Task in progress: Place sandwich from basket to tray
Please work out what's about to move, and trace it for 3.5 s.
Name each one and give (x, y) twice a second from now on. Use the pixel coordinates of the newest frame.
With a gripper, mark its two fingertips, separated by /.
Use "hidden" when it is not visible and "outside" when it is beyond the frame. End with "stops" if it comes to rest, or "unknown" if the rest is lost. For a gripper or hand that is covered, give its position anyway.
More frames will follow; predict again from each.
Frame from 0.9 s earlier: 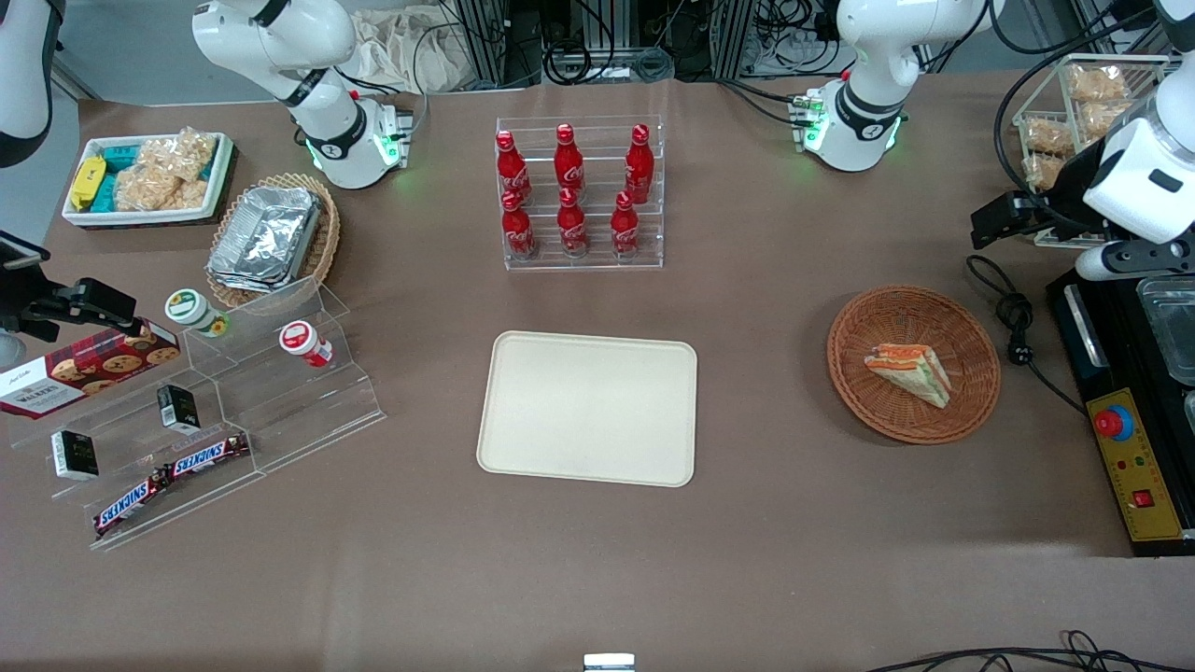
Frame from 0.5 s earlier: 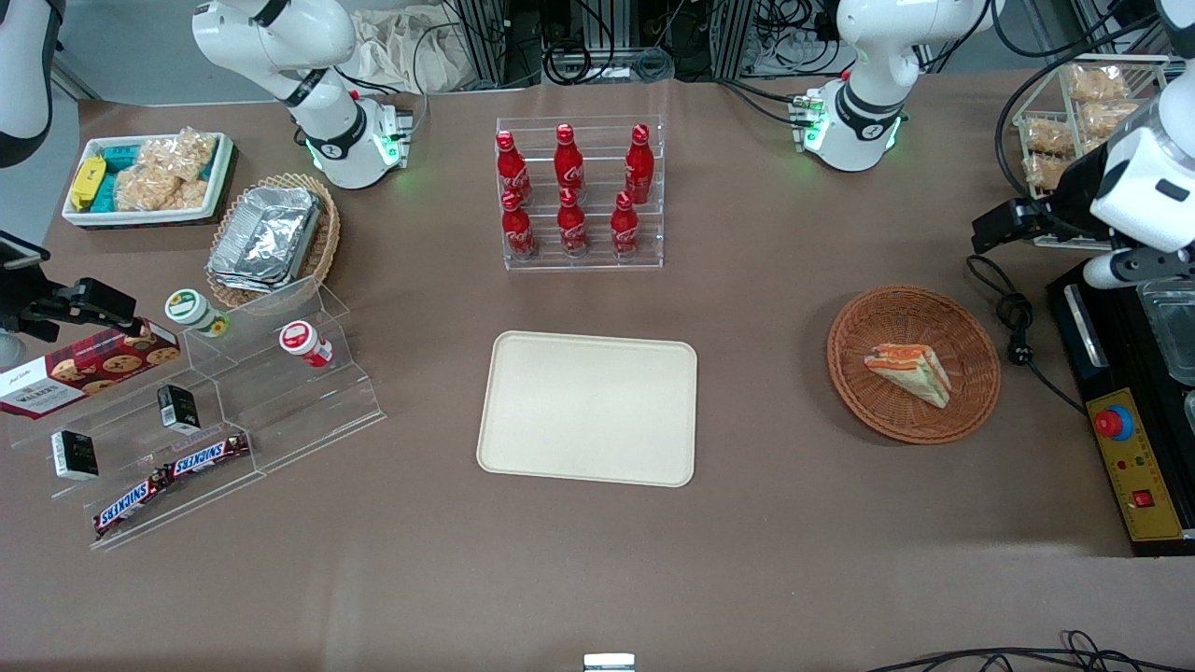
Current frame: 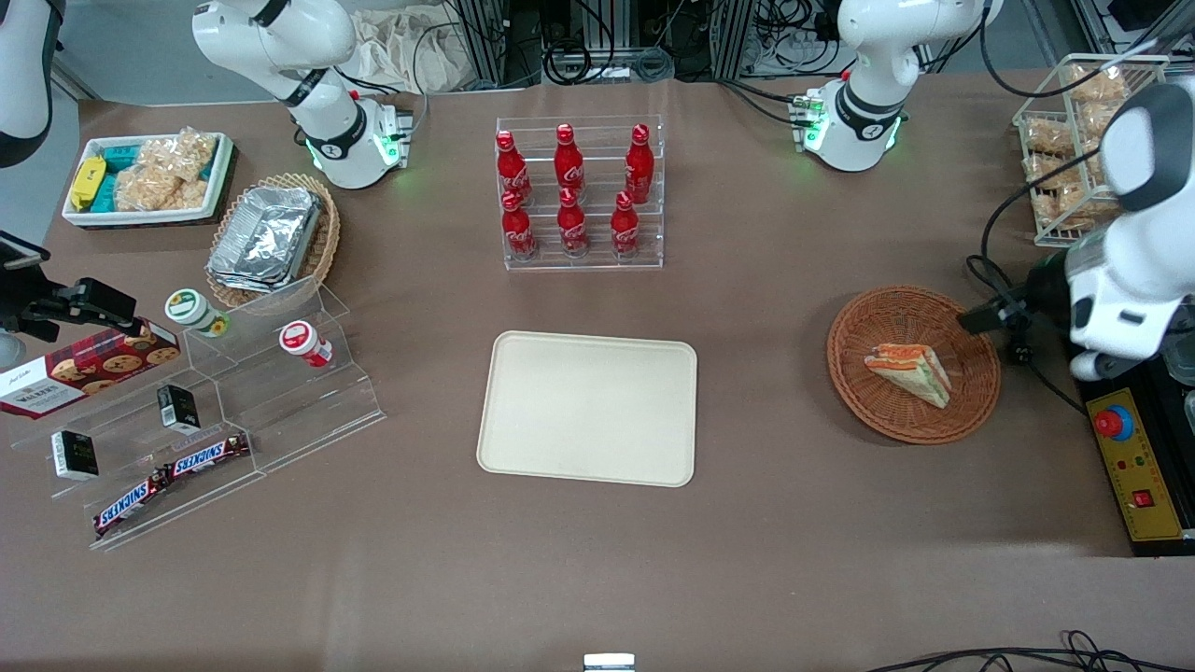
wrapped triangular sandwich: (909, 371) (909, 371) (910, 372) (899, 377) (818, 380) (735, 402) (681, 426) (672, 426)
right gripper: (960, 315)/(969, 330) (932, 371)/(921, 392) (925, 368)/(910, 392) (916, 372)/(901, 394) (833, 375)/(816, 394) (749, 400)/(725, 409) (698, 428)/(665, 427) (689, 429)/(655, 427)

